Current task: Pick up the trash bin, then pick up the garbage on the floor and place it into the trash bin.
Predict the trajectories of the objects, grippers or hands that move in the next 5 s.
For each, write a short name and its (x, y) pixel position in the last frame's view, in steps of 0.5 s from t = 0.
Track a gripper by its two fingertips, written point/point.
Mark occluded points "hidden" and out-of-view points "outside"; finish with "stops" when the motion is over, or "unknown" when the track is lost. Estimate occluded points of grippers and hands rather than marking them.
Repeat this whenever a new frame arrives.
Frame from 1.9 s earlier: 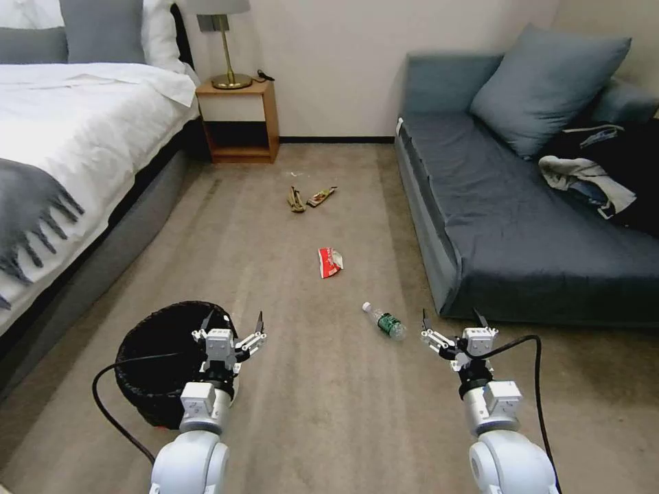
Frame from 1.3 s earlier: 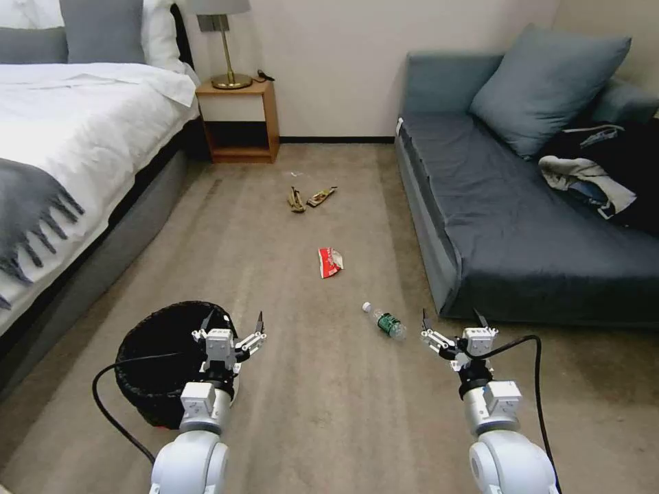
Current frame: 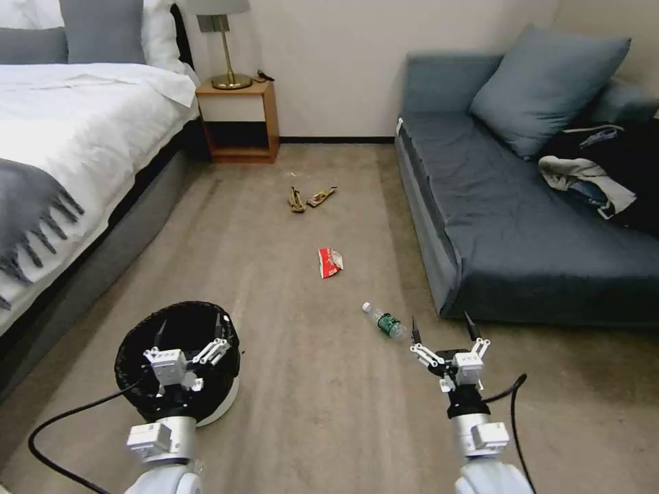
trash bin with black liner: (178, 365) (178, 365) (178, 365) (177, 366) (177, 366) (176, 366) (179, 363) (180, 358) (180, 349) (179, 341) (178, 338)
robot's left gripper: (166, 323)/(218, 316) (119, 348)/(170, 320) (93, 392)/(138, 354) (100, 375)/(145, 345) (100, 389)/(146, 360) (114, 384)/(142, 366) (124, 368)/(129, 365) (108, 340)/(112, 338) (107, 319)/(112, 318) (129, 317)/(133, 316) (125, 316)/(129, 315)
robot's right gripper: (466, 316)/(415, 320) (456, 317)/(409, 330) (423, 319)/(382, 345) (422, 324)/(381, 351) (422, 326)/(381, 354) (422, 330)/(381, 358) (422, 326)/(382, 354) (436, 311)/(391, 329) (440, 306)/(393, 323) (440, 313)/(393, 328) (434, 315)/(388, 330)

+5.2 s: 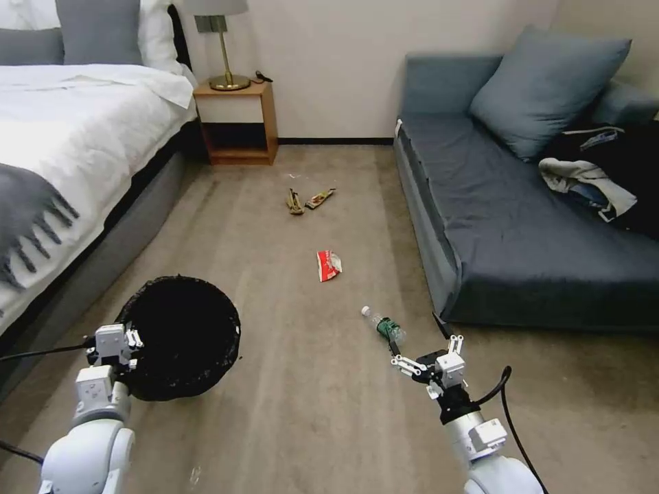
trash bin with black liner: (177, 339) (175, 337) (172, 337) (168, 339) (163, 342) (163, 342) (166, 344) (182, 349) (190, 348) (193, 342) (193, 340)
plastic bottle with green label: (384, 326) (389, 360) (394, 390) (394, 390) (394, 390) (394, 390) (392, 383) (314, 336) (229, 309) (186, 326) (200, 334)
red and white wrapper: (328, 266) (328, 288) (328, 307) stops
crumpled brown paper bag: (295, 202) (292, 215) (289, 227) stops
robot's left gripper: (125, 316)/(130, 315) (123, 317)/(128, 316) (118, 317)/(123, 316) (112, 317)/(116, 317) (106, 323)/(110, 322) (107, 322)/(112, 321) (111, 322)/(116, 322) (133, 328)/(137, 327) (140, 326)/(144, 325) (142, 322)/(146, 321) (140, 320)/(144, 319)
robot's right gripper: (434, 315)/(388, 331) (433, 315)/(388, 332) (430, 320)/(386, 339) (411, 350)/(378, 374) (410, 374)/(383, 396) (412, 384)/(389, 405) (404, 385)/(396, 394) (306, 338)/(300, 345) (227, 316)/(220, 325) (195, 327)/(188, 337) (211, 317)/(190, 346)

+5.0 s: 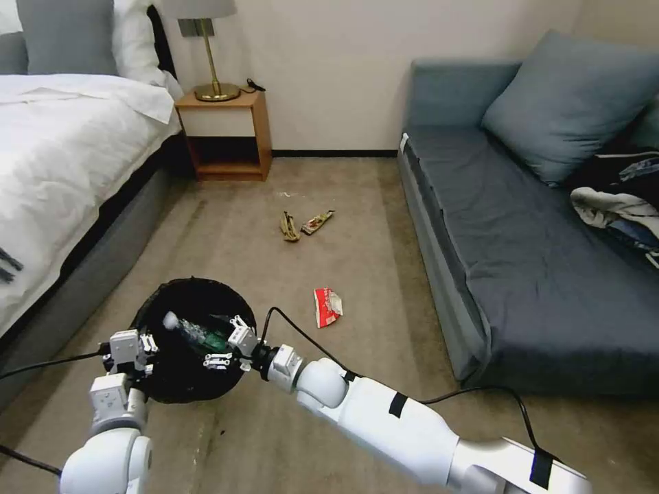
plastic bottle with green label: (200, 334) (194, 362) stops
red and white wrapper: (328, 307) (328, 307) (328, 307) (328, 307) (328, 315) (328, 326) (328, 340) (328, 360) (328, 402) (328, 424) (328, 423)
crumpled brown paper bag: (289, 227) (289, 227) (289, 227) (289, 227) (289, 233) (288, 239) (287, 247) (286, 258) (282, 281) (281, 292) (281, 292)
robot's left gripper: (140, 320)/(144, 319) (134, 321)/(139, 320) (131, 322)/(135, 321) stops
robot's right gripper: (211, 317)/(190, 346) (247, 272)/(214, 308) (402, 267)/(357, 285) (480, 294)/(427, 302) (466, 297)/(414, 305) (463, 296)/(413, 305) (460, 295)/(410, 305) (459, 297)/(409, 306) (457, 297)/(407, 307) (422, 302)/(378, 317) (351, 379)/(318, 400)

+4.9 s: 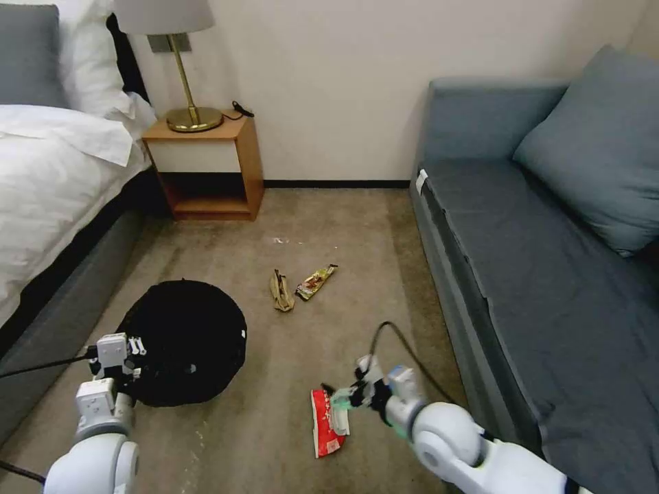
red and white wrapper: (328, 423) (328, 422) (328, 421) (330, 418) (328, 393) (287, 351) (231, 317) (205, 329) (195, 346) (203, 361) (201, 358)
robot's left gripper: (129, 321)/(133, 321) (129, 323)/(133, 323) (130, 326)/(135, 325) (132, 325)/(137, 325) (133, 323)/(137, 323) (139, 326)/(143, 326) (144, 327)/(148, 327) (143, 328)/(147, 327) (143, 326)/(147, 325) (141, 325)/(145, 325) (136, 322)/(141, 322)
robot's right gripper: (354, 368)/(321, 389) (351, 399)/(320, 422) (353, 402)/(329, 420) (343, 407)/(335, 412) (339, 395)/(339, 395) (315, 330)/(315, 330) (241, 310)/(240, 310) (205, 326)/(205, 326) (208, 323)/(198, 332) (268, 277)/(236, 296) (380, 284)/(335, 301)

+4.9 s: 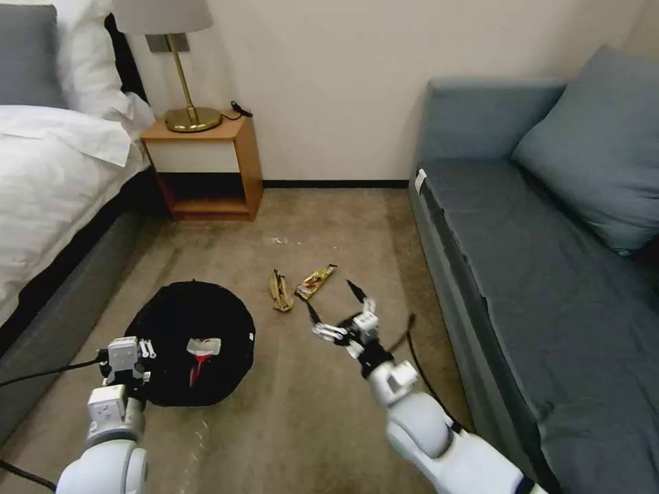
crumpled brown paper bag: (281, 292) (280, 295) (279, 301) (277, 321) (272, 361) (268, 394) (267, 405) (267, 405) (267, 405) (267, 405) (269, 401)
robot's right gripper: (349, 283)/(309, 303) (417, 291)/(369, 303) (407, 301)/(361, 314) (405, 299)/(359, 313) (402, 300)/(357, 314) (392, 300)/(348, 316) (345, 314)/(312, 337) (296, 360)/(265, 389) (285, 388)/(255, 420) (279, 397)/(249, 428) (280, 405)/(261, 426)

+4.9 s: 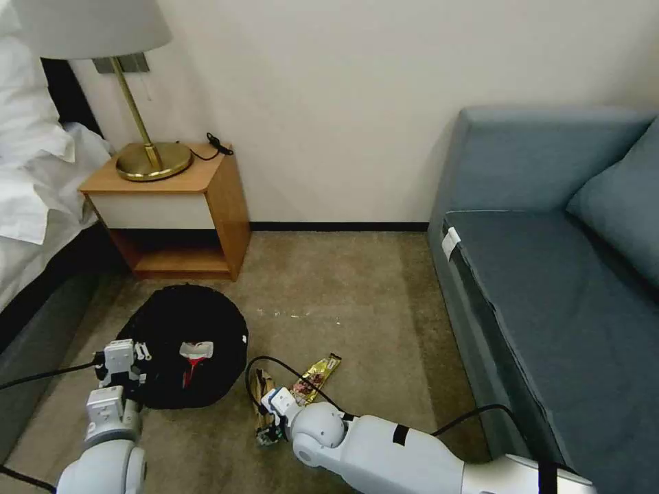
crumpled brown paper bag: (268, 405) (277, 383) (286, 360) (295, 338) (248, 327) (206, 320) (200, 329) (207, 336) stops
robot's right gripper: (281, 404)/(259, 428) (276, 412)/(269, 420) (275, 400)/(275, 400) (304, 351)/(304, 351) (260, 316)/(260, 316) (225, 336)/(224, 336) (214, 338)/(207, 344) (245, 313)/(220, 334) (315, 292)/(277, 306) (411, 270)/(369, 280) (374, 306)/(336, 315)

